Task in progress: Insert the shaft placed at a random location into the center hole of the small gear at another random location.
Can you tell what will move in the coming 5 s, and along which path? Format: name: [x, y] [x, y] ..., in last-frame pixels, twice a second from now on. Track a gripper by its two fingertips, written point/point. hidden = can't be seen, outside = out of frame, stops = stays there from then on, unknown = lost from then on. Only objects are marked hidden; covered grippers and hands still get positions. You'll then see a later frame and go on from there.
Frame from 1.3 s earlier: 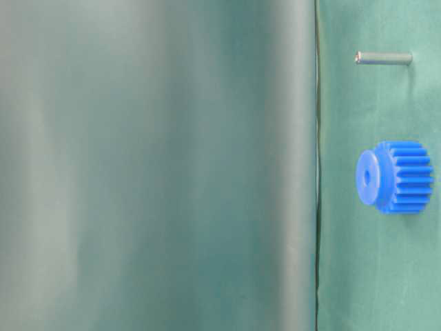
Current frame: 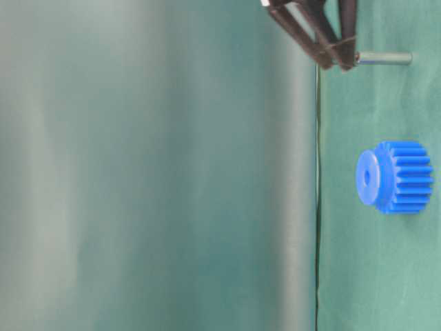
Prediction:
silver metal shaft: [384, 58] [384, 58] [384, 58] [358, 54] [319, 65] [317, 124] [320, 179] [331, 181] [338, 182] [330, 180] [334, 178]
black robot gripper: [346, 70]/[325, 68] [360, 73]/[345, 71] [357, 75]/[350, 74] [330, 73]/[324, 71] [291, 84]/[285, 82] [290, 145]/[284, 143] [293, 201]/[288, 199] [304, 204]/[299, 202] [312, 207]/[307, 204] [303, 203]/[298, 201] [307, 200]/[302, 198]

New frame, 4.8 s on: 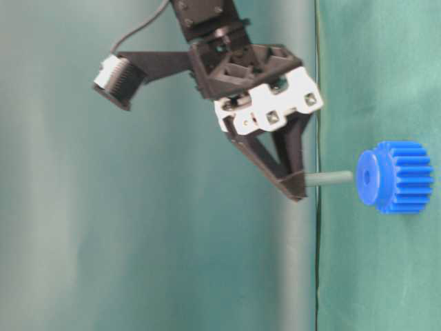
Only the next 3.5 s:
silver metal shaft: [325, 179] [350, 178] [376, 177] [379, 177] [381, 176] stops
black robot gripper: [297, 201]/[292, 199] [323, 199]/[318, 197] [350, 197]/[344, 195] [344, 198]/[333, 193] [337, 199]/[322, 190] [331, 200]/[311, 188] [285, 156]/[270, 148] [247, 118]/[235, 115]

